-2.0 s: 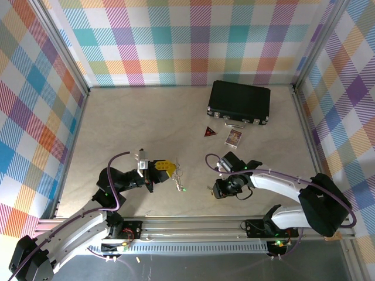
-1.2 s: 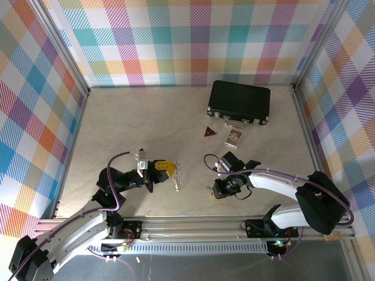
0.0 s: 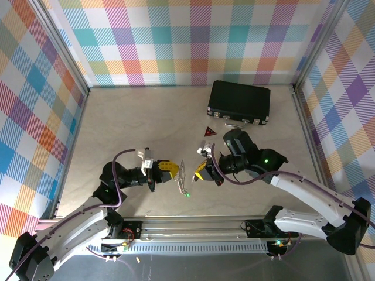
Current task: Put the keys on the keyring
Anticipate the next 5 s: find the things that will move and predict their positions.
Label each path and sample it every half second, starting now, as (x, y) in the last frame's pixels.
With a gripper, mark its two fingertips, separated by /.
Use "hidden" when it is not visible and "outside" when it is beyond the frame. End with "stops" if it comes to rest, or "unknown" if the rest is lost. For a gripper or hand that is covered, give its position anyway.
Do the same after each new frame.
robot's left gripper: (178, 167)/(178, 167) (183, 171)/(183, 171) (184, 173)/(184, 173) stops

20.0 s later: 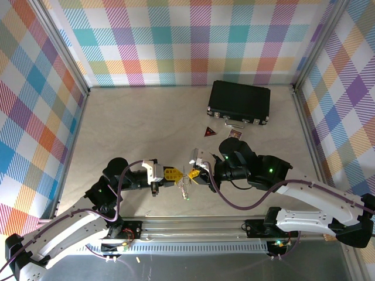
robot's left gripper: (182, 175)/(182, 175) (182, 175)/(182, 175) (182, 175)/(182, 175) (182, 175)/(182, 175) (182, 175)/(182, 176) (183, 176)/(183, 176) (183, 175)/(183, 176) (183, 174)/(183, 174) (183, 174)/(183, 174) (179, 170)/(180, 170) (177, 168)/(177, 169)

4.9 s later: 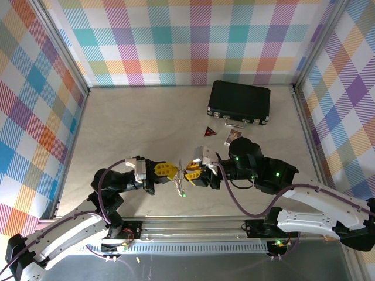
metal keyring holder with rings: (180, 177) (180, 180) (180, 180) (179, 181) (179, 180) (182, 174) (190, 184) (187, 179) (187, 184) (183, 186) (180, 183)
yellow key with black tag: (187, 177) (187, 177) (187, 178) (186, 180) (185, 182) (190, 176) (196, 181) (193, 181) (191, 183) (187, 185) (187, 183)
robot's left gripper: (177, 168)/(177, 169) (177, 170)/(177, 171) (178, 171)/(178, 172) (178, 172)/(178, 173) (178, 172)/(178, 173) (183, 163)/(184, 169) (188, 173)/(188, 175) (185, 172)/(185, 176) (187, 175)/(187, 176) (182, 174)/(182, 174) (181, 175)/(181, 175)
robot's right gripper: (186, 176)/(187, 169) (187, 175)/(188, 168) (184, 171)/(185, 165) (182, 175)/(183, 169) (181, 174)/(181, 173) (185, 168)/(185, 168) (191, 173)/(191, 173) (190, 177)/(190, 176) (190, 177)/(190, 176) (188, 178)/(187, 173) (190, 177)/(190, 167)

